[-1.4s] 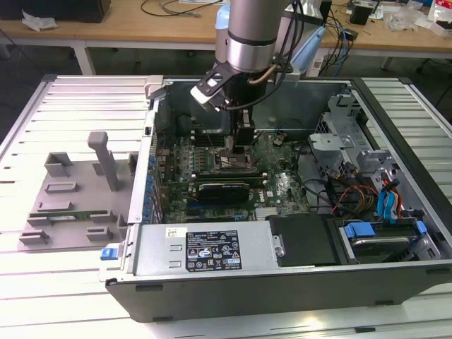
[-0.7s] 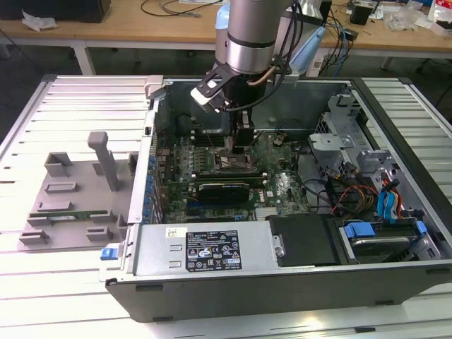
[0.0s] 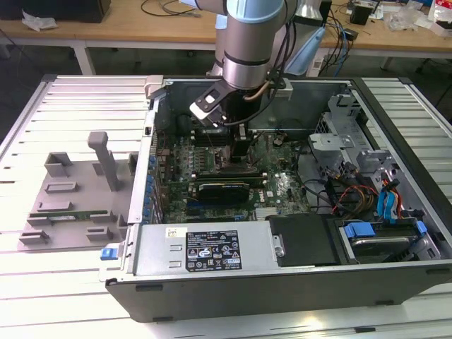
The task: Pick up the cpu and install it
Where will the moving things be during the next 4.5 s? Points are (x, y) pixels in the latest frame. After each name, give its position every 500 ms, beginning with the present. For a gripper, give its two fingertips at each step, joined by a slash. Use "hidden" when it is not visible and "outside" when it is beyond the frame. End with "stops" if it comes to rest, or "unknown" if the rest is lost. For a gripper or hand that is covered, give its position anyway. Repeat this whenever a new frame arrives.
gripper: (234, 170)/(232, 155) (234, 172)/(231, 157) (233, 174)/(231, 159) (233, 174)/(231, 159) (233, 175)/(230, 159) (234, 176)/(230, 158) (234, 174)/(231, 157) (233, 168)/(231, 157) (232, 163)/(232, 161) (232, 158)/(232, 158)

